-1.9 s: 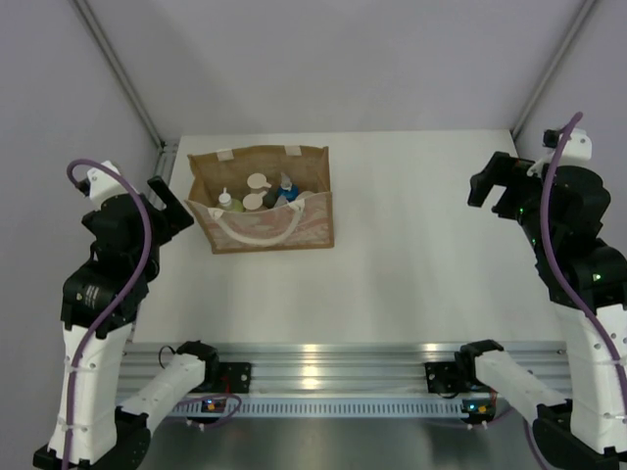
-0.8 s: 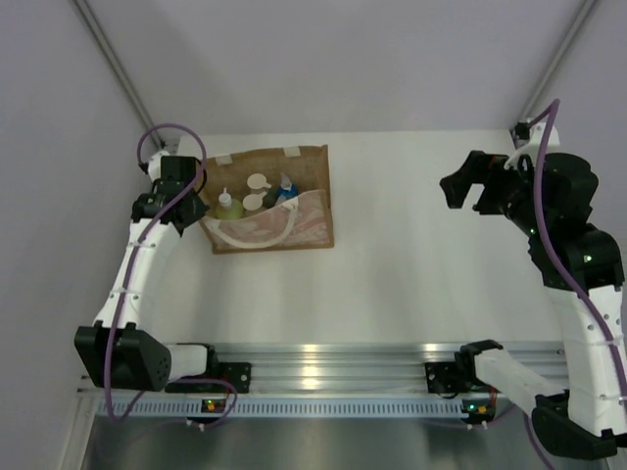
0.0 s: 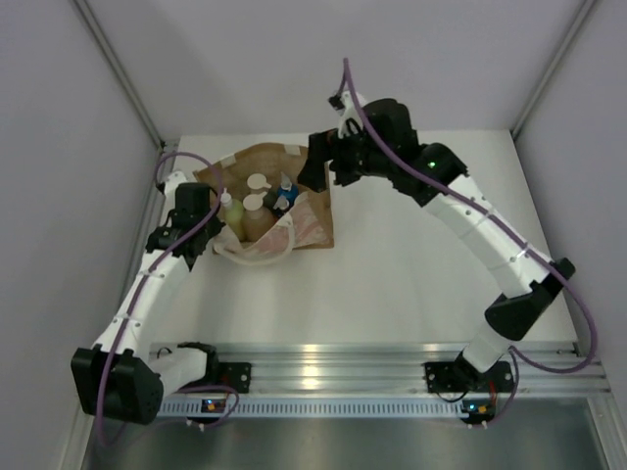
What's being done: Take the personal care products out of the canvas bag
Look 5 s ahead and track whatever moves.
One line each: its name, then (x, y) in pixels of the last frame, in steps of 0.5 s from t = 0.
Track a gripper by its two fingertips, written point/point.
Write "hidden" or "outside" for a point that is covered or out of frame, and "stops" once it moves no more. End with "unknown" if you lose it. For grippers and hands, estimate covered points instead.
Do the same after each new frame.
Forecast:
robot's left gripper: (211, 224)/(212, 223) (215, 226)/(216, 225) (221, 225)/(223, 224) (226, 225)/(227, 224) (227, 225)/(228, 224) (230, 225)/(232, 225) (231, 226)/(232, 225) (231, 224)/(233, 223) (229, 218)/(230, 217) stops
robot's right gripper: (298, 180)/(328, 168) (259, 194)/(284, 185) (283, 217)/(308, 207) (286, 220)/(314, 205) (295, 211)/(315, 188) (297, 202)/(312, 178) (290, 183)/(310, 163) (291, 187)/(309, 181) (303, 191)/(322, 190) stops

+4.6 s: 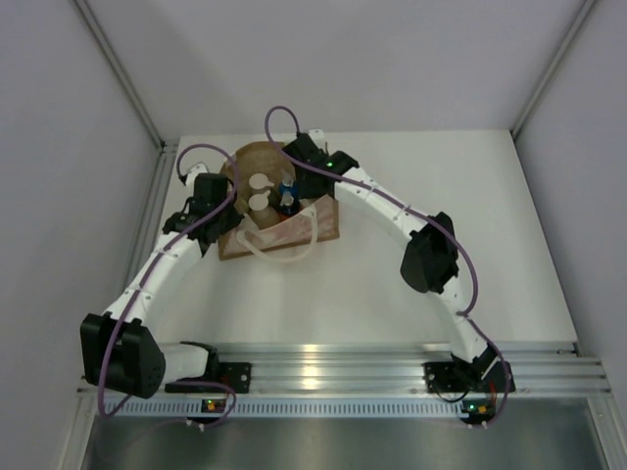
white bottle with lettering: (309, 207) (311, 195) (314, 184) (315, 176) (348, 148) (396, 156) (409, 176) (401, 174) (394, 173) (393, 172) hidden
robot's left gripper: (232, 218)/(234, 217) (234, 218)/(235, 218) (234, 218)/(235, 217) (234, 219)/(235, 218) (232, 218)/(233, 217) (224, 220)/(226, 219) (222, 221)/(223, 220) (223, 222)/(225, 221) (222, 222)/(224, 221) stops
robot's right gripper: (308, 193)/(318, 192) (307, 192)/(318, 190) (309, 175)/(321, 172) (309, 168)/(320, 163) (326, 128)/(339, 123) (407, 119)/(422, 116) (402, 156)/(414, 155) (390, 152)/(401, 151) (384, 150)/(403, 148) (380, 131)/(405, 128) (256, 169)/(277, 162)

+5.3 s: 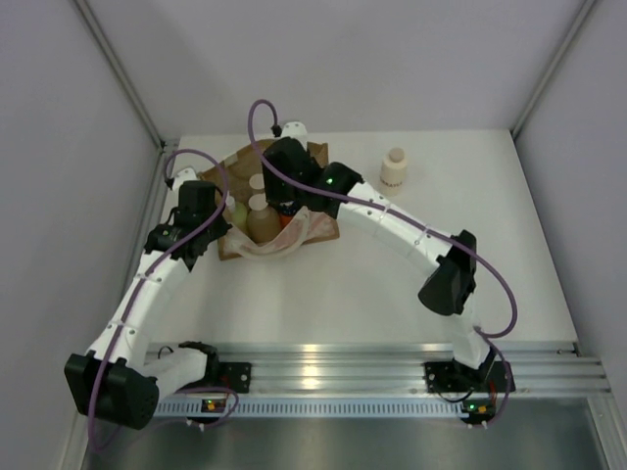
orange bottle with navy top: (288, 212) (289, 214) (289, 215) (289, 214) (288, 211) (298, 189) (399, 147) (447, 183) (435, 181) stops
robot's right gripper: (269, 189)/(290, 185) (276, 199)/(296, 197) (284, 200)/(301, 199) (287, 201)/(295, 200) (283, 201)/(291, 198) (282, 170)/(291, 165) (408, 112)/(420, 110) (448, 161)/(457, 162) (437, 159)/(445, 160) (429, 159)/(448, 161) (413, 131)/(446, 134)

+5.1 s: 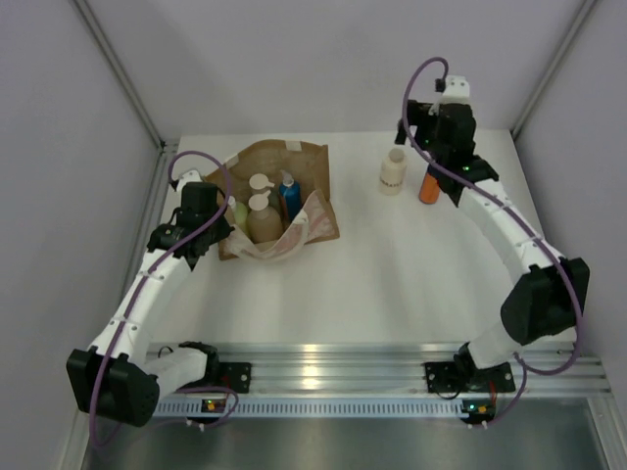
blue pump bottle: (290, 197) (290, 197) (290, 197) (292, 199) (292, 198) (294, 182) (319, 153) (437, 161) (476, 203) (472, 197) (467, 196)
robot's right gripper: (398, 124)/(432, 126) (274, 147)/(291, 142) (277, 177)/(291, 171) (281, 191)/(295, 184) (284, 184)/(292, 181) (285, 181)/(293, 177) (306, 114)/(316, 110) (451, 122)/(463, 123) (486, 181)/(495, 185) (480, 175)/(488, 178) (470, 174)/(484, 178)

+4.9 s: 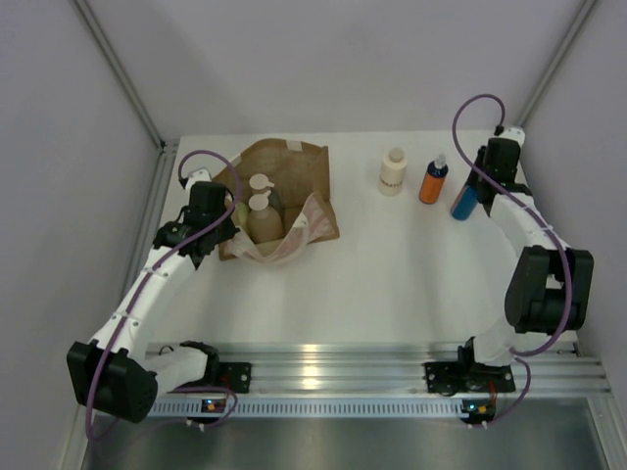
beige pump bottle: (263, 219) (263, 219) (263, 219) (263, 219) (263, 219) (263, 221) (263, 222) (267, 216) (279, 186) (392, 172) (452, 214)
robot's right gripper: (475, 175)/(484, 178) (462, 161)/(492, 169) (338, 147)/(366, 146) (240, 193)/(269, 186) (244, 195)/(275, 191) (244, 207)/(272, 204) (250, 207)/(266, 204) (250, 199)/(266, 192) (258, 160)/(276, 152) (400, 112)/(421, 112) (461, 191)/(479, 196)

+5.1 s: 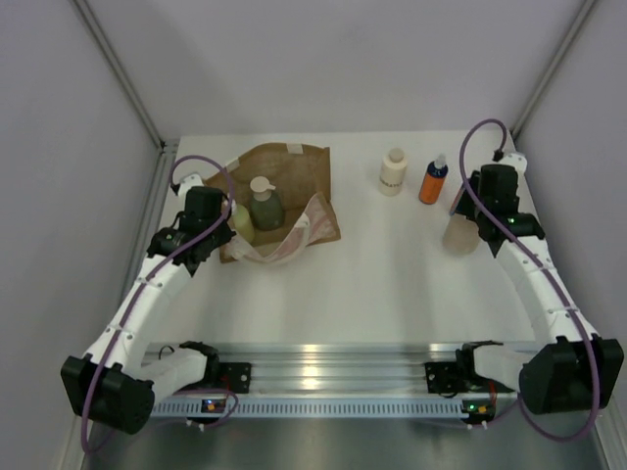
dark green pump bottle: (265, 206) (265, 206) (265, 206) (265, 206) (265, 206) (265, 206) (265, 206) (267, 205) (272, 201) (311, 186) (394, 208)
robot's right gripper: (466, 201)/(484, 207) (465, 211)/(481, 217) (457, 183)/(492, 196) (287, 170)/(325, 161) (239, 194)/(268, 172) (252, 199)/(275, 179) (253, 202)/(265, 190) (251, 197)/(261, 187) (258, 190)/(269, 179) (279, 130)/(294, 116) (402, 147)/(421, 141)

